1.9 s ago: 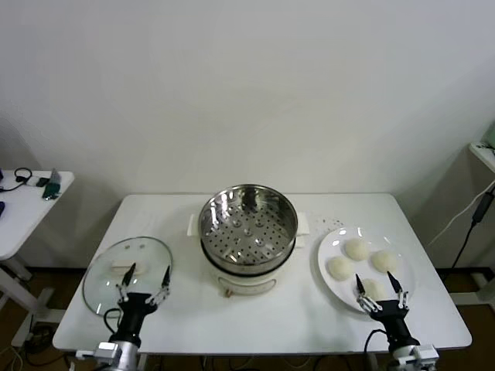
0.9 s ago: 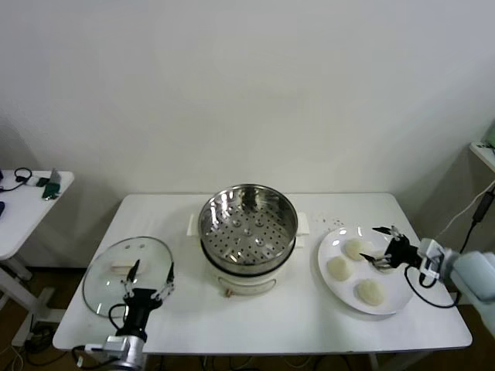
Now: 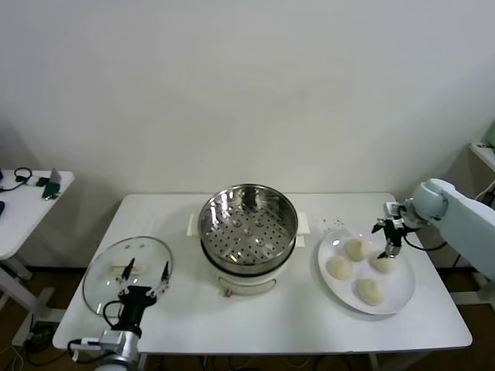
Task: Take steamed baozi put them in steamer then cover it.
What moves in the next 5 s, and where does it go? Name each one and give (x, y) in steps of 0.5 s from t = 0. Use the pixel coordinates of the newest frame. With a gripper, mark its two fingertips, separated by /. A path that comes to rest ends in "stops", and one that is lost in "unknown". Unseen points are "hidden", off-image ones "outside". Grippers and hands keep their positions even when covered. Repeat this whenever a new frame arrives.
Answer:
white baozi: (357, 249) (357, 249) (357, 249) (356, 246) (344, 231) (314, 203) (282, 183) (255, 201) (250, 212) stops
robot's left gripper: (134, 261)/(166, 264) (130, 261)/(163, 264) (127, 261)/(159, 263) (126, 262)/(158, 264) (121, 264)/(154, 265) (126, 265)/(159, 265) (128, 267)/(161, 268) stops
robot's right gripper: (371, 234)/(377, 259) (359, 237)/(366, 261) (355, 240)/(362, 263) (355, 240)/(363, 260) (346, 212)/(356, 232) (311, 171)/(330, 188) (264, 185)/(289, 193) (243, 203)/(267, 206) (239, 212)/(263, 215) (240, 207)/(267, 210) (274, 185)/(299, 202)

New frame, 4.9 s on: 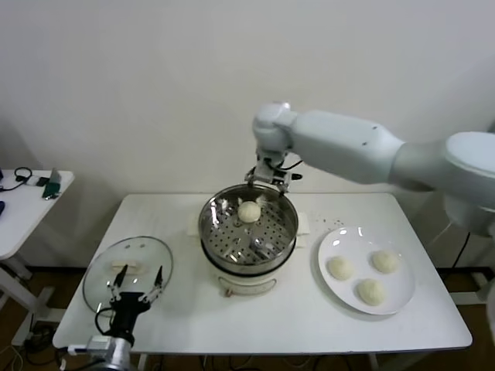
white baozi: (340, 267) (340, 267) (340, 267) (340, 267) (340, 267) (339, 266) (314, 240) (289, 215) (264, 189) (241, 213) (227, 228)
robot's left gripper: (126, 268)/(160, 269) (127, 269)/(160, 270) (124, 268)/(158, 269) (118, 273)/(152, 274) (116, 275)/(150, 275) (116, 275)/(150, 275) (119, 274)/(153, 274) (130, 270)/(163, 271) stops
robot's right gripper: (263, 187)/(290, 200) (331, 197)/(345, 224) (353, 238)/(362, 265) (347, 253)/(353, 279) (339, 258)/(344, 284) (339, 259)/(343, 280) (340, 227)/(344, 248) (312, 180)/(315, 202) (259, 187)/(262, 208) (232, 211)/(236, 232) (226, 222)/(231, 246)

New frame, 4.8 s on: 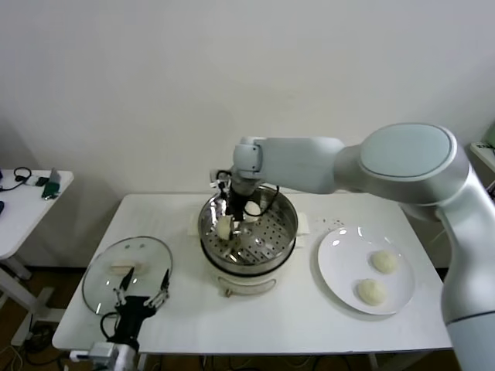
white baozi: (371, 291) (371, 291) (371, 291) (371, 291) (371, 291) (371, 291) (371, 291) (367, 277) (343, 232) (301, 216) (269, 231)
robot's left gripper: (133, 271)/(166, 272) (134, 270)/(167, 271) (139, 267)/(172, 269) (143, 262)/(176, 265) (139, 267)/(172, 269) (139, 270)/(172, 272) (139, 271)/(172, 273) (139, 271)/(172, 273) (140, 272)/(173, 273) (140, 273)/(173, 275) (138, 277)/(171, 278)
robot's right gripper: (228, 221)/(232, 243) (229, 217)/(234, 242) (268, 199)/(276, 225) (341, 229)/(352, 257) (365, 266)/(378, 295) (370, 279)/(382, 307) (368, 282)/(379, 306) (364, 268)/(375, 291) (337, 217)/(358, 235) (287, 209)/(314, 219) (253, 232)/(280, 234)

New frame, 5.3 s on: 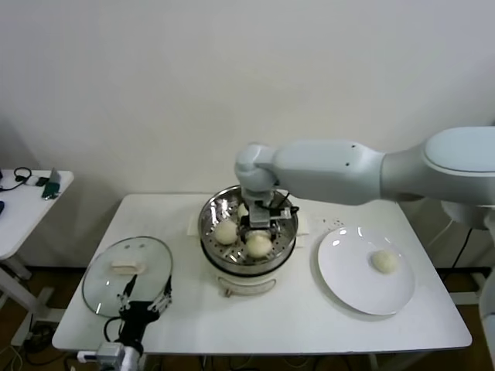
white baozi: (384, 261) (384, 261) (384, 261) (384, 261) (384, 261) (384, 261) (384, 261) (384, 261) (385, 259) (355, 234) (317, 205)
robot's left gripper: (136, 277)/(169, 278) (135, 277)/(168, 278) (135, 275)/(168, 277) (136, 272)/(169, 274) (135, 270)/(167, 273) (131, 274)/(165, 276) (132, 275)/(165, 277) (131, 275)/(164, 276) (131, 275)/(164, 276) (135, 272)/(169, 274) (144, 268)/(177, 271)
robot's right gripper: (247, 246)/(274, 245) (242, 251)/(272, 250) (249, 233)/(280, 235) (306, 203)/(331, 223) (370, 227)/(386, 254) (391, 249)/(403, 276) (390, 250)/(400, 276) (382, 250)/(391, 275) (383, 253)/(390, 273) (371, 224)/(376, 244) (330, 177)/(333, 197)

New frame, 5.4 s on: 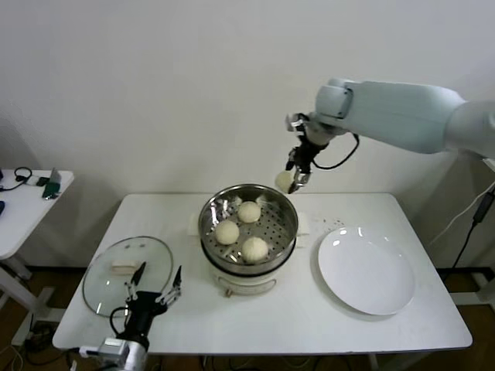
white baozi: (287, 181) (281, 197) (275, 214) (270, 227) stops
robot's left gripper: (145, 265)/(179, 269) (141, 265)/(175, 269) (140, 266)/(174, 270) (141, 266)/(175, 269) (138, 262)/(172, 265) (139, 256)/(174, 261) (133, 249)/(169, 256) (125, 248)/(153, 265) (125, 246)/(131, 267) (123, 251)/(123, 273) (125, 247)/(126, 268)
robot's right gripper: (289, 175)/(292, 195) (271, 201)/(275, 221) (272, 219)/(276, 240) (272, 212)/(277, 236) (276, 193)/(282, 219) (280, 176)/(275, 205) (312, 177)/(294, 201) (357, 195)/(329, 208) (381, 229)/(351, 235) (390, 241)/(358, 245) (396, 246)/(364, 250)

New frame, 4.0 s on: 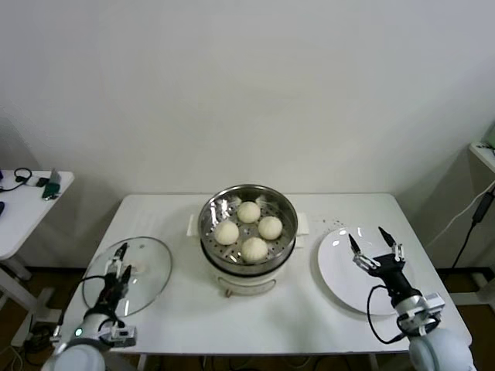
glass lid with white handle: (128, 277) (128, 277) (128, 277) (128, 277) (127, 275) (121, 269) (112, 250) (133, 227) (188, 216) (222, 216) (235, 220)
robot's left gripper: (125, 246)/(131, 267) (123, 251)/(123, 273) (125, 247)/(126, 268) (125, 243)/(128, 261) (127, 249)/(128, 255) (124, 245)/(125, 247) (113, 227)/(114, 229) (118, 197)/(120, 199) (184, 187)/(185, 189) (236, 183)/(236, 185) (250, 190)/(250, 192)
robot's right gripper: (381, 229)/(351, 235) (390, 241)/(358, 245) (396, 246)/(364, 250) (395, 249)/(363, 253) (394, 248)/(362, 253) (395, 246)/(364, 251) (396, 244)/(365, 249) (389, 235)/(359, 242) (385, 232)/(356, 240) (395, 236)/(365, 243) (399, 237)/(370, 243)

